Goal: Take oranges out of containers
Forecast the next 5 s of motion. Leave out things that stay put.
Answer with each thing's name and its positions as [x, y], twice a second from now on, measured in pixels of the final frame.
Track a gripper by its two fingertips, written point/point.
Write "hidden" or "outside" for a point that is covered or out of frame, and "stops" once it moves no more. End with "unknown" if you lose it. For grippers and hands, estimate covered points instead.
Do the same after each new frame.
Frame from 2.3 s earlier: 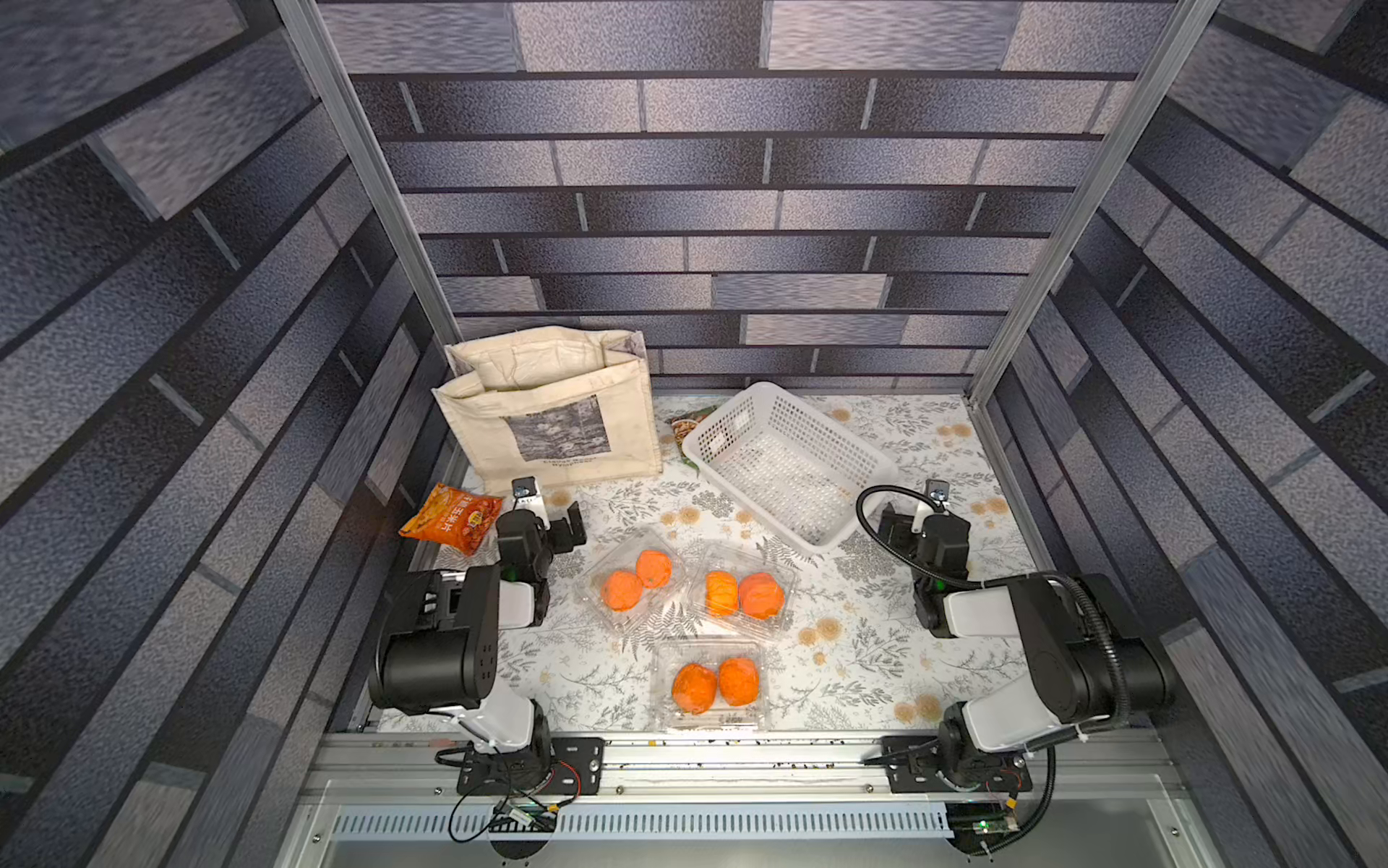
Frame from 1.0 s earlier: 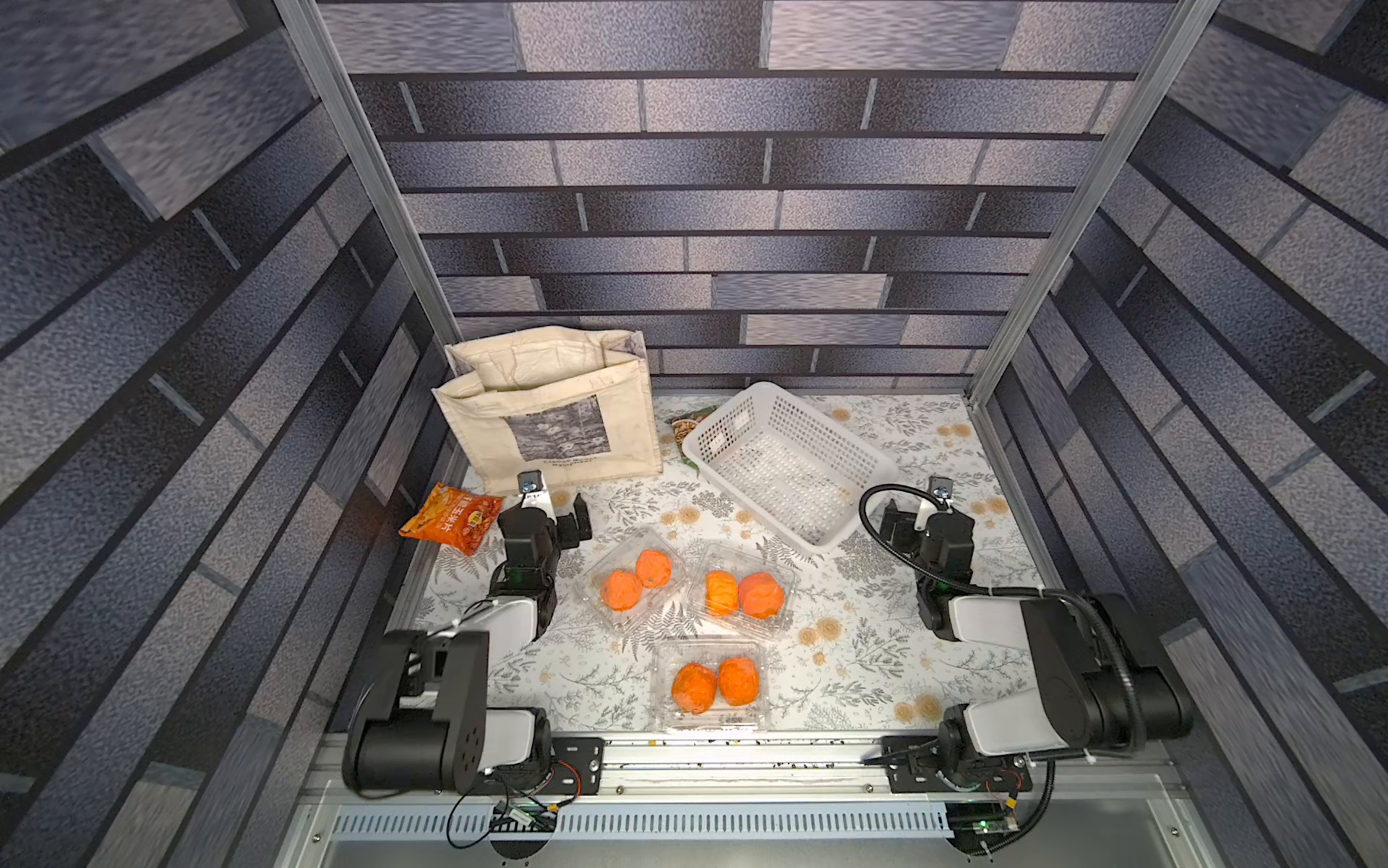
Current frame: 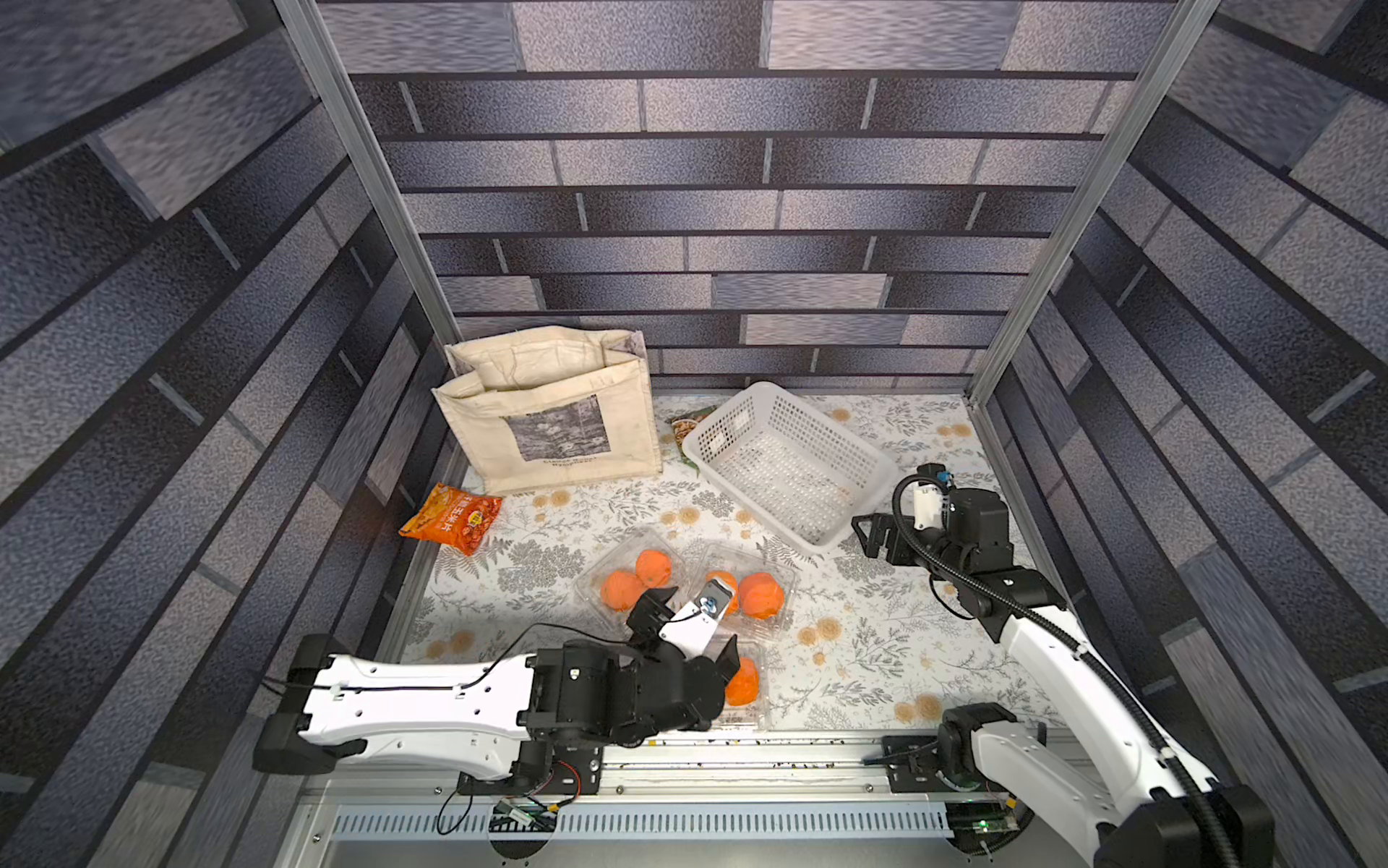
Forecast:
white plastic basket: [789, 464] [789, 464] [789, 464] [790, 464] [791, 464] [791, 462] [790, 459] [794, 456] [802, 451] [813, 442] [824, 434]
clear clamshell container: [714, 684] [715, 682] [715, 678] [714, 656] [714, 625] [714, 623] [714, 623] [724, 617] [735, 609] [743, 601] [750, 592]
clear clamshell container: [740, 592] [740, 592] [740, 592] [740, 578] [740, 555] [738, 554] [736, 555] [744, 550] [758, 541] [775, 530] [792, 519]
orange: hidden hidden [698, 682] [697, 656] [698, 617] [697, 614] [696, 614] [709, 608] [723, 600] [732, 588] [742, 577]
orange: [737, 679] [737, 677] [737, 674] [734, 657] [731, 631] [730, 629] [729, 629] [740, 626] [752, 621] [757, 615] [761, 610]
left gripper: [668, 588]/[735, 640] [688, 645]/[745, 690] [692, 667]/[744, 701] [691, 642]/[732, 671] [690, 610]/[719, 632] [687, 610]/[710, 640] [684, 613]/[701, 652] [699, 602]/[707, 651] [711, 590]/[712, 644] [704, 590]/[701, 638] [696, 590]/[690, 631]
right gripper: [852, 519]/[870, 556] [848, 529]/[864, 563] [846, 534]/[863, 566] [844, 535]/[862, 567] [842, 538]/[859, 568] [798, 558]/[820, 587] [752, 580]/[779, 607] [745, 590]/[772, 616] [752, 593]/[778, 620] [758, 590]/[781, 618] [763, 586]/[785, 616]

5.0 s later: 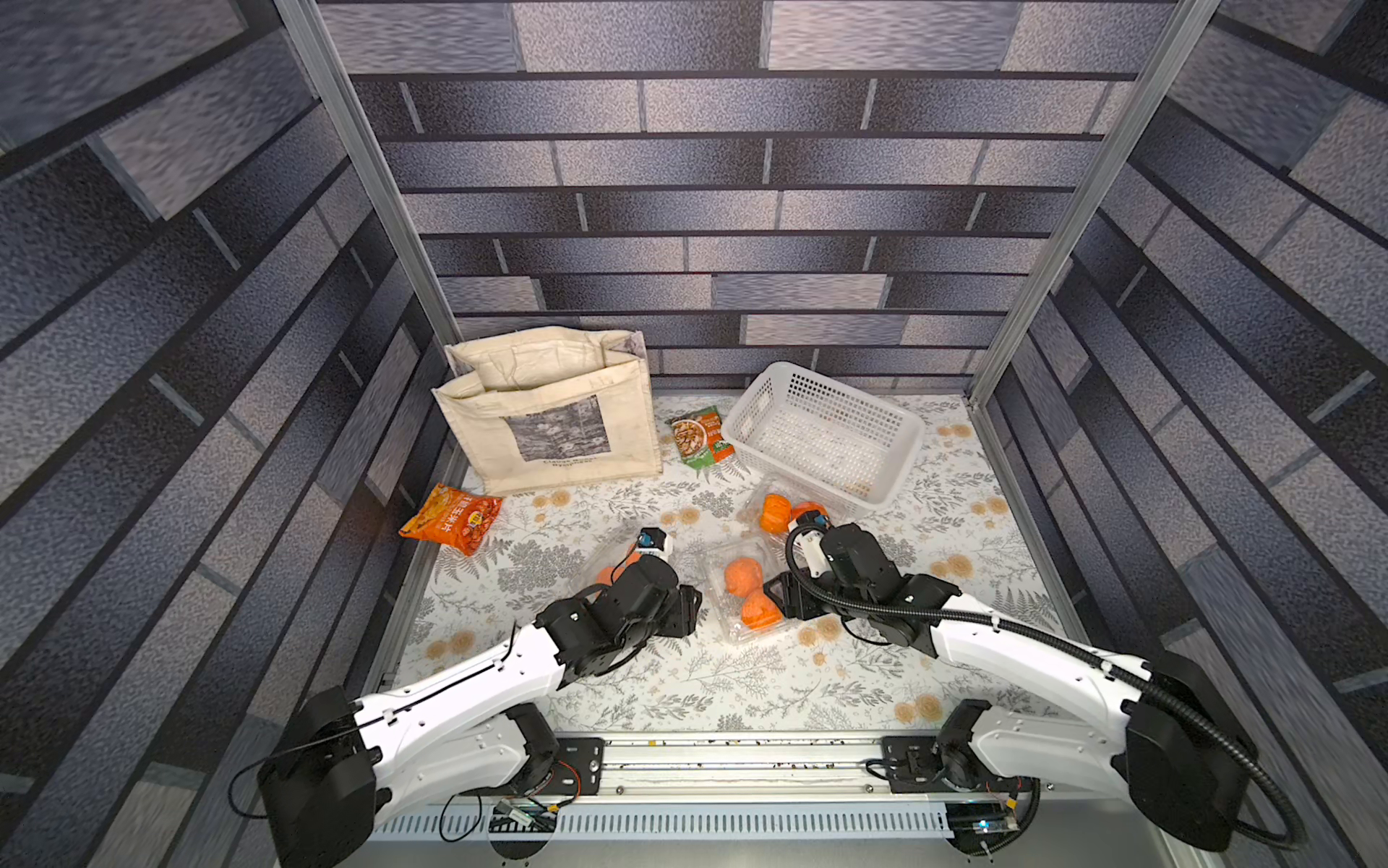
clear clamshell container: [750, 592] [750, 592] [750, 592] [750, 592] [754, 594] [759, 596] [768, 599] [770, 601] [772, 603] [785, 610] [785, 610]
orange: [742, 577] [742, 577] [742, 577] [742, 577] [747, 579] [755, 582] [764, 588] [768, 588] [770, 588] [781, 595] [781, 595]
orange: [761, 610] [761, 610] [761, 610] [761, 610] [763, 613] [766, 617] [772, 621] [774, 623] [776, 625] [789, 629] [789, 629]
left gripper: [696, 590]/[690, 631] [679, 589]/[676, 626] [661, 588]/[660, 621] [692, 573]/[692, 605] [705, 571]/[702, 598] [714, 568]/[708, 594] [727, 571]/[716, 595] [729, 573]/[716, 595] [733, 575]/[720, 595] [744, 577]/[731, 597] [746, 580]/[731, 597]
right gripper: [763, 586]/[785, 616] [762, 580]/[783, 610] [761, 573]/[781, 604] [760, 571]/[779, 602] [757, 569]/[777, 599] [751, 569]/[772, 599] [750, 569]/[772, 599] [766, 571]/[785, 603] [768, 579]/[787, 610] [763, 579]/[785, 610] [799, 583]/[819, 615]

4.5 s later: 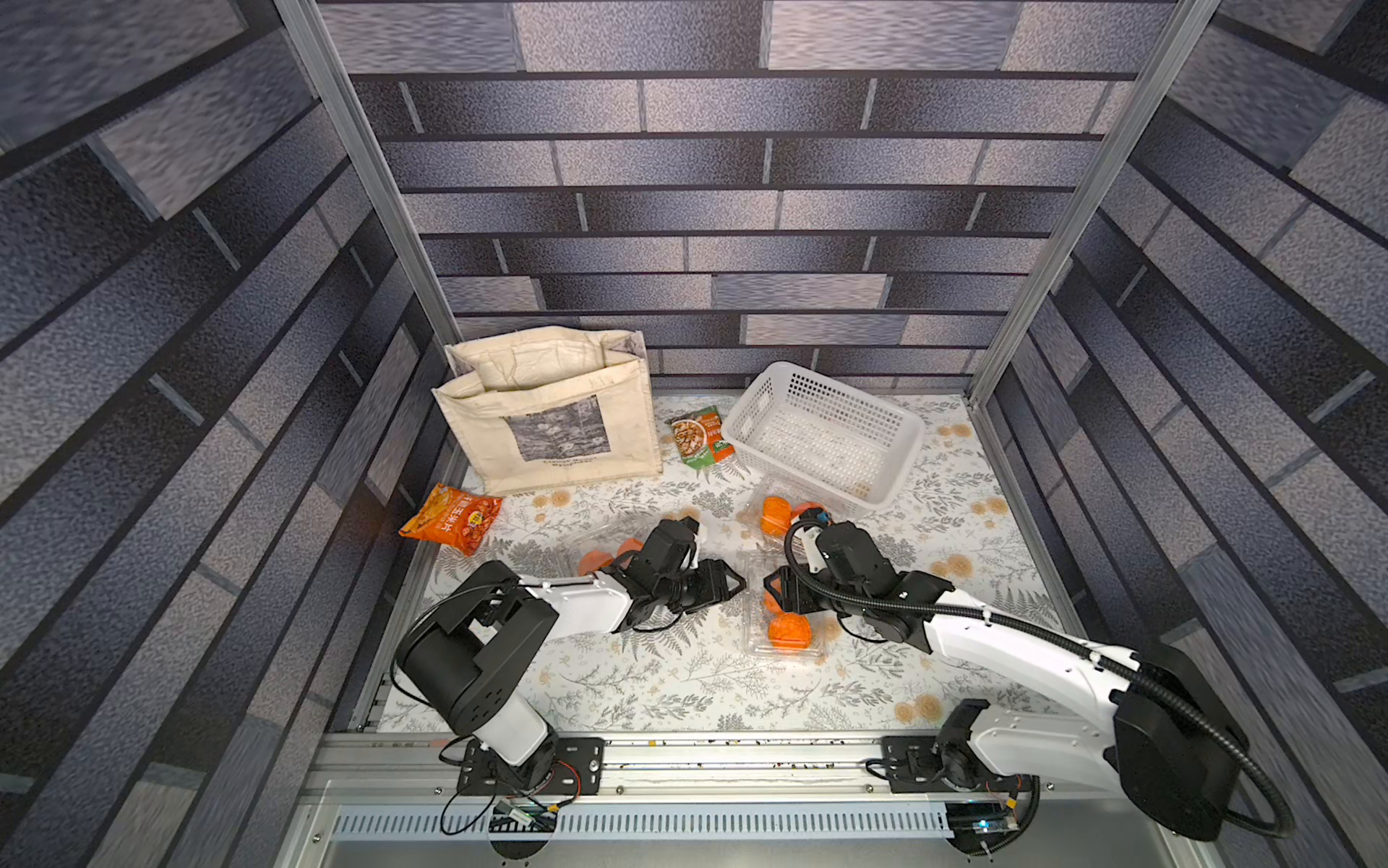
clear clamshell container: [785, 610] [785, 610] [785, 610] [784, 608] [780, 609] [774, 597] [758, 599] [768, 602] stops
orange: [781, 595] [781, 595] [781, 595] [779, 593] [777, 594] [771, 580] [754, 582] [765, 585] [773, 589] stops
orange: [789, 629] [789, 629] [789, 629] [786, 629] [784, 631] [778, 617] [762, 619] [772, 622] [779, 626] stops
right gripper: [763, 579]/[785, 610] [799, 583]/[819, 615] [790, 594]/[809, 621] [786, 597]/[805, 623] [785, 595]/[805, 623] [796, 574]/[818, 610] [780, 567]/[806, 601] [755, 568]/[781, 598] [743, 569]/[766, 597] stops

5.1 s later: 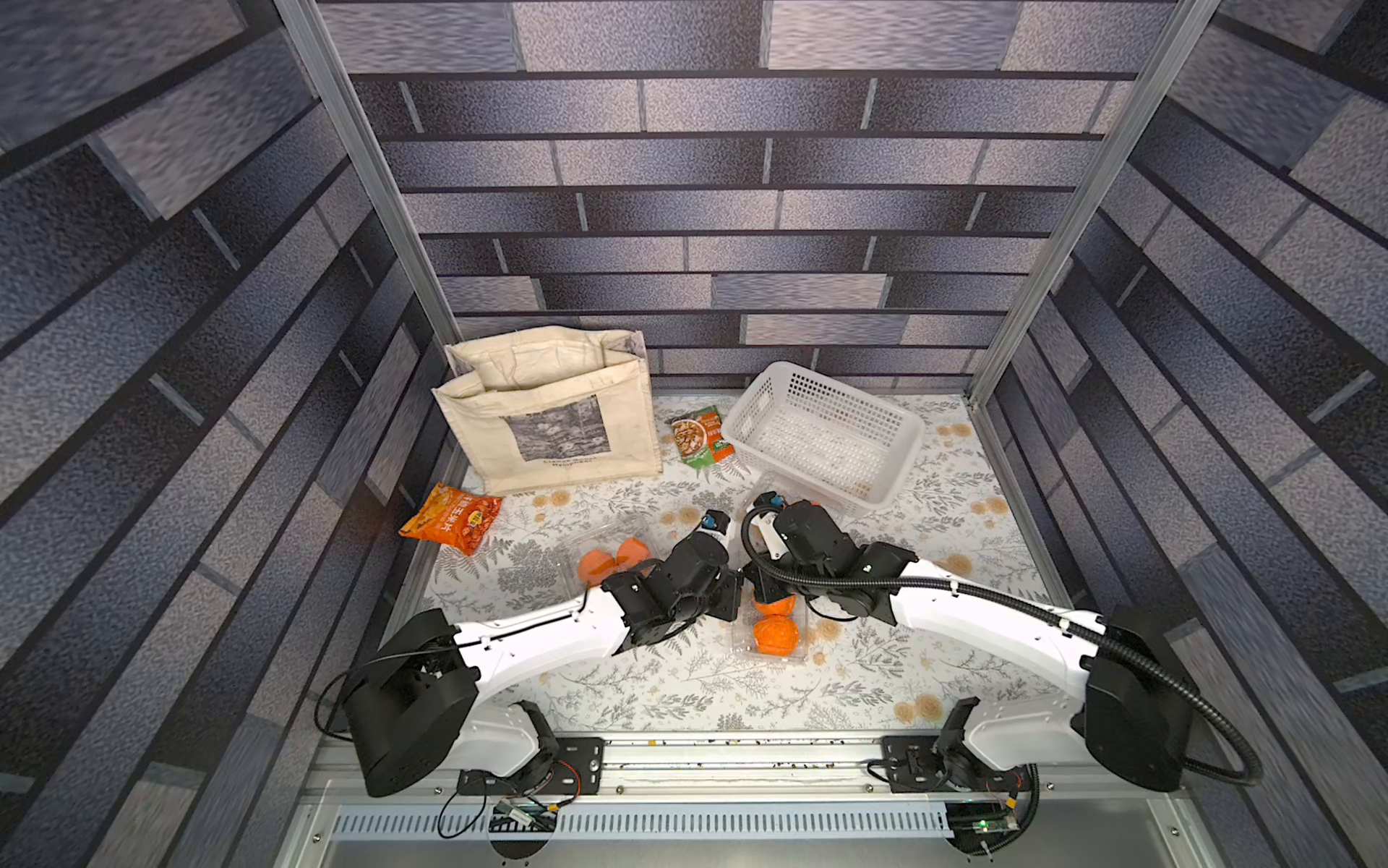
clear clamshell container: [774, 612] [763, 608] [756, 592] [747, 582] [744, 584] [751, 590] [755, 593] [743, 583] [731, 574] [735, 571] [763, 574]
orange: [774, 597] [766, 590] [751, 572] [742, 563] [738, 567] [746, 574] [750, 577] [736, 566] [722, 556] [723, 551] [755, 552]
orange: [774, 634] [763, 627] [757, 612] [747, 602] [744, 605] [751, 609] [753, 610] [736, 601] [719, 591] [718, 588] [750, 591]
left gripper: [744, 579]/[735, 618] [737, 566]/[731, 603] [723, 552]/[718, 589] [709, 546]/[707, 580] [709, 550]/[706, 586] [725, 558]/[718, 595] [734, 562]/[726, 601] [720, 551]/[714, 591] [705, 540]/[701, 581] [701, 537]/[697, 577] [723, 540]/[710, 575]
right gripper: [742, 569]/[761, 601] [744, 562]/[763, 599] [749, 566]/[771, 605] [767, 569]/[788, 611] [776, 566]/[796, 609] [755, 564]/[776, 601] [739, 562]/[761, 596] [748, 563]/[768, 600] [758, 564]/[776, 605] [780, 566]/[794, 608] [813, 564]/[824, 602]

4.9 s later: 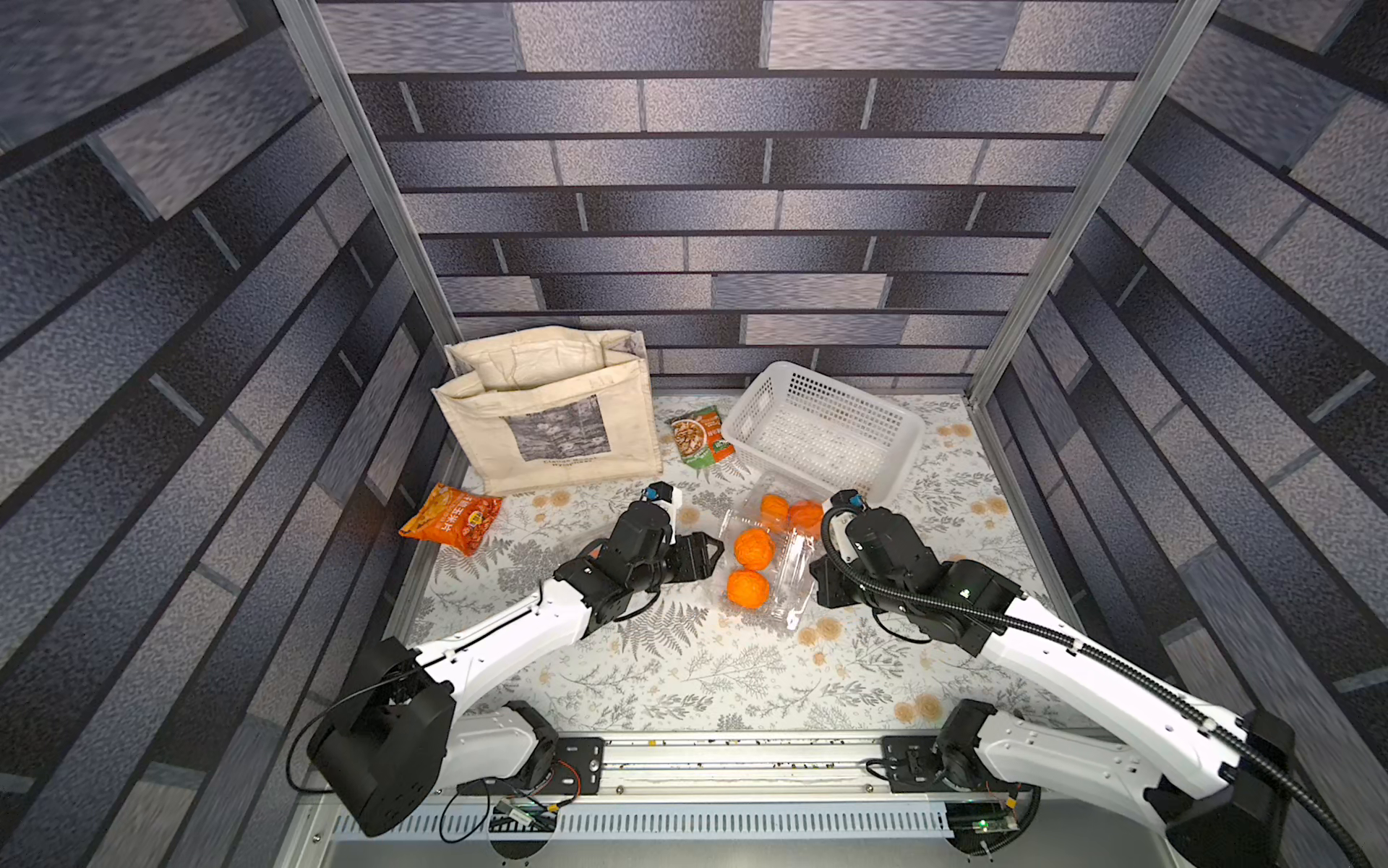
clear clamshell container: [761, 573] [772, 579] [763, 583] [757, 590] [757, 601] [757, 612] stops
orange: [753, 549] [766, 562] [751, 565] [740, 568] [734, 571] [729, 574] stops
orange: [746, 588] [768, 603] [751, 606] [740, 608] [736, 610] stops
left gripper: [722, 540]/[709, 575] [726, 538]/[711, 573] [731, 538]/[713, 576] [727, 544]/[709, 585] [714, 558]/[697, 603] [700, 572]/[686, 622] stops
right gripper: [811, 564]/[822, 603] [820, 562]/[833, 597] [810, 562]/[834, 590] [794, 560]/[823, 584] [769, 554]/[792, 579] [743, 549]/[761, 575] [720, 552]/[737, 577] [710, 561]/[724, 587] stops

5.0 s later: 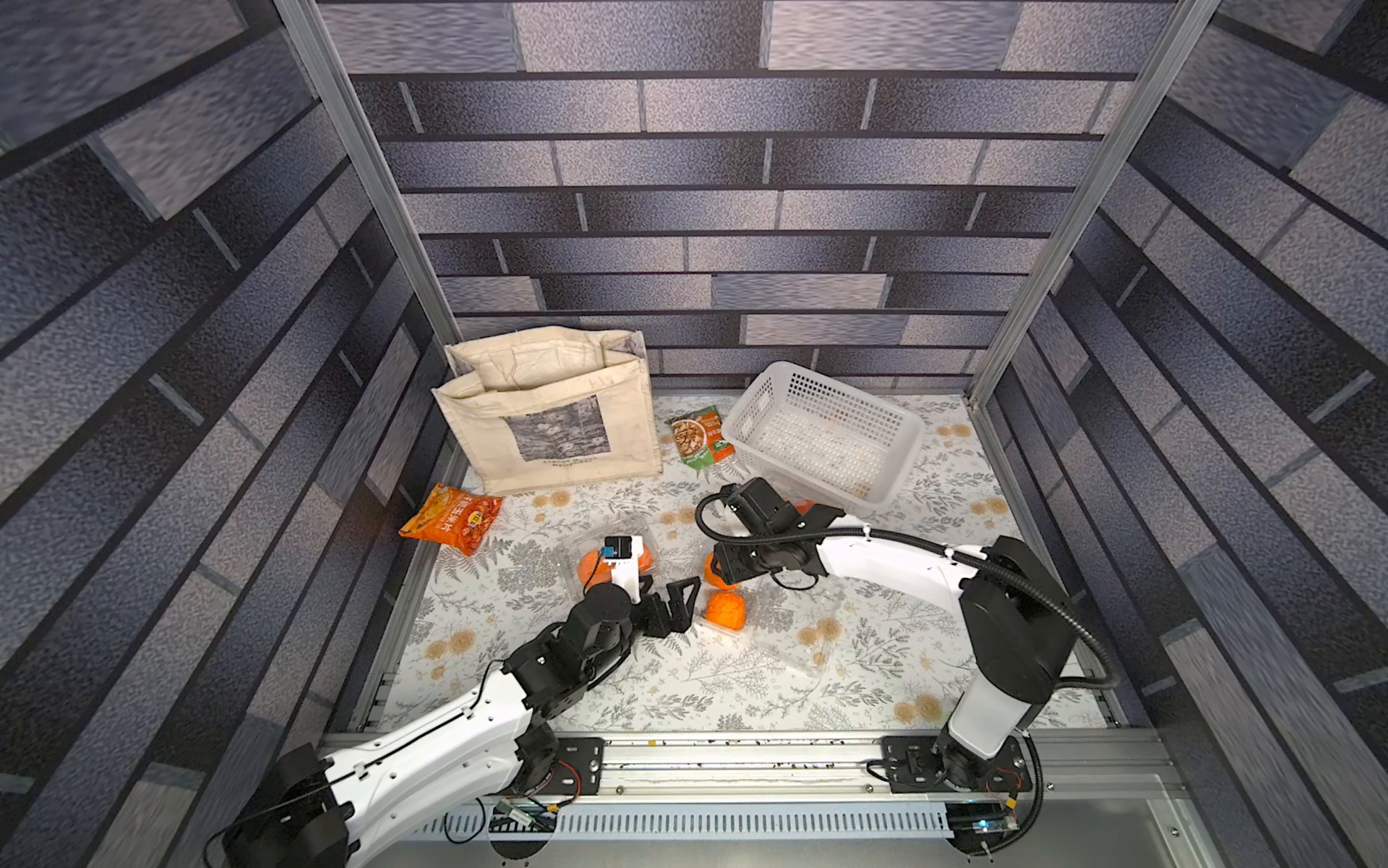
orange: [722, 569] [742, 501] [793, 462] [824, 438] hidden [844, 432] stops
orange: [726, 610] [726, 610] [728, 611] [729, 612] [729, 612] [729, 612] [735, 619] [747, 625] stops
left gripper: [701, 577]/[687, 629] [703, 577]/[690, 627] [701, 576]/[721, 610] [700, 573]/[740, 596] [699, 569]/[740, 591] [703, 566]/[742, 590] [692, 568]/[724, 593] stops
right gripper: [714, 553]/[726, 584] [735, 493]/[753, 521] [787, 448]/[796, 475] [816, 426]/[822, 452] [787, 486]/[804, 512] [740, 566]/[770, 592] [722, 593]/[746, 621] [715, 612]/[734, 639] [721, 615]/[741, 639] [726, 615]/[747, 641] [734, 622]/[754, 647]

